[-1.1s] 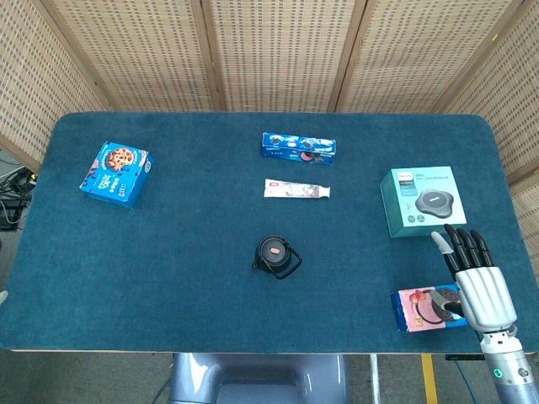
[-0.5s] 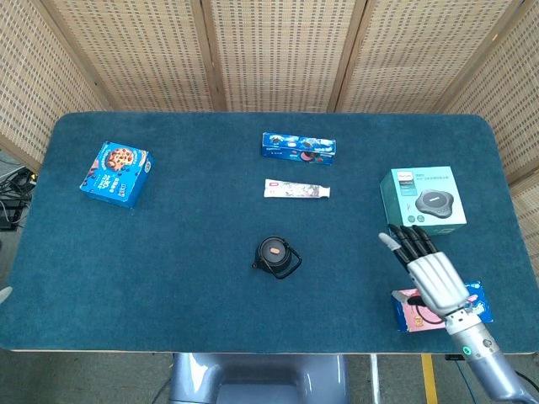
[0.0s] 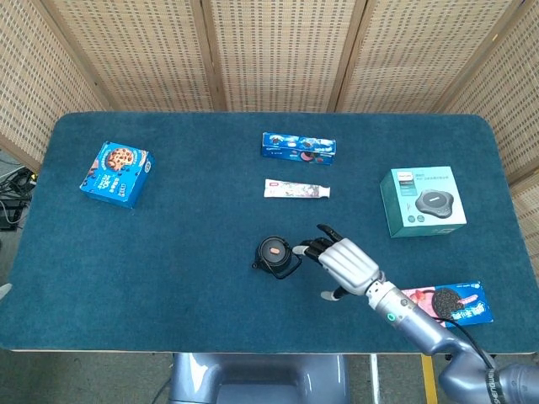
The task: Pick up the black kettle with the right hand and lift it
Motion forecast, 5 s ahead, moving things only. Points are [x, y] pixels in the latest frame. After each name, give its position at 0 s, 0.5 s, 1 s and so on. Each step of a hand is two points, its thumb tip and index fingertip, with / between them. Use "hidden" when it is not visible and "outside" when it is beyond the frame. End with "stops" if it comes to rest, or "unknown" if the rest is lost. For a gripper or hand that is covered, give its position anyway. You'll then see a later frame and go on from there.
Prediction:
black kettle: [275, 257] [275, 257] [275, 257] [275, 257] [275, 256] [273, 254] [271, 258] [272, 268] [283, 257] [292, 254] [293, 251]
right robot hand: [323, 295]/[294, 250] [298, 294]/[276, 258] [300, 293]/[278, 265] [301, 291]/[282, 271] [299, 287]/[282, 272] [297, 285]/[280, 270] [294, 287]/[279, 267] [276, 281]/[277, 262] [272, 273]/[286, 252] [274, 265]/[290, 245] [275, 258]/[290, 244]

